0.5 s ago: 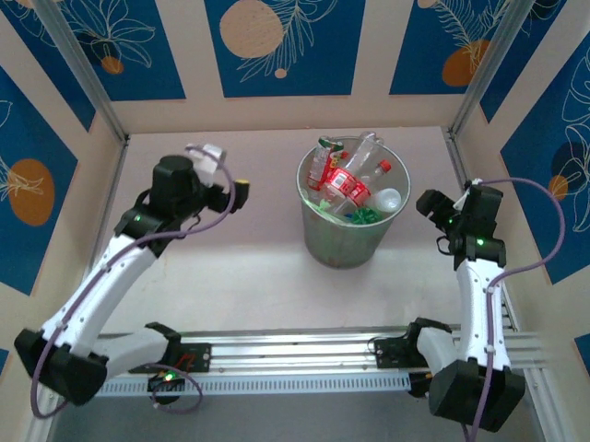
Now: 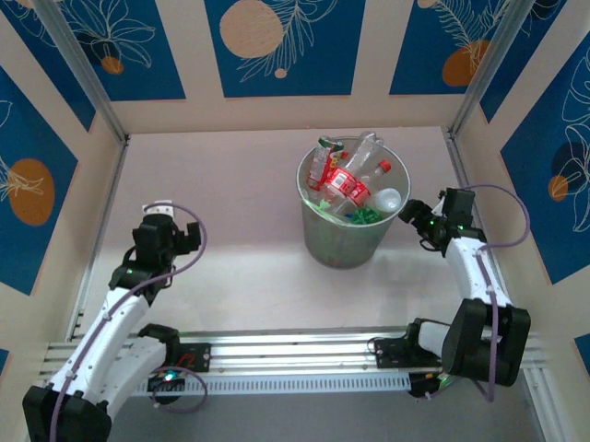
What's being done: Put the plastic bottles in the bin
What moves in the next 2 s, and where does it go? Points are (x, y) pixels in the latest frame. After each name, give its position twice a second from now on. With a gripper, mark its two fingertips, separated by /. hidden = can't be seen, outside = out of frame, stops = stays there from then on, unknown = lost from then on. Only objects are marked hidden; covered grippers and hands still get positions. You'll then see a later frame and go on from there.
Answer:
metal bin with green liner: (351, 201) (332, 200) (313, 200) (305, 200) (305, 200)
large clear bottle with red label: (348, 172) (329, 171) (309, 171) (301, 170) (301, 170)
clear cola bottle with red cap: (361, 190) (342, 189) (323, 188) (315, 188) (315, 188)
bottle with red and green label: (320, 166) (301, 166) (282, 167) (274, 167) (274, 167)
green plastic bottle: (363, 217) (344, 217) (326, 216) (318, 215) (318, 215)
whitish plastic bottle: (383, 202) (365, 200) (347, 199) (339, 198) (339, 198)
robot's left gripper: (151, 229)/(188, 225) (149, 238)/(184, 230) (154, 229)/(188, 223) (168, 217)/(201, 216) (174, 211)/(206, 212)
robot's right gripper: (405, 212)/(425, 228) (369, 209)/(390, 220) (372, 198)/(398, 211) (390, 213)/(419, 223) (380, 205)/(410, 208)

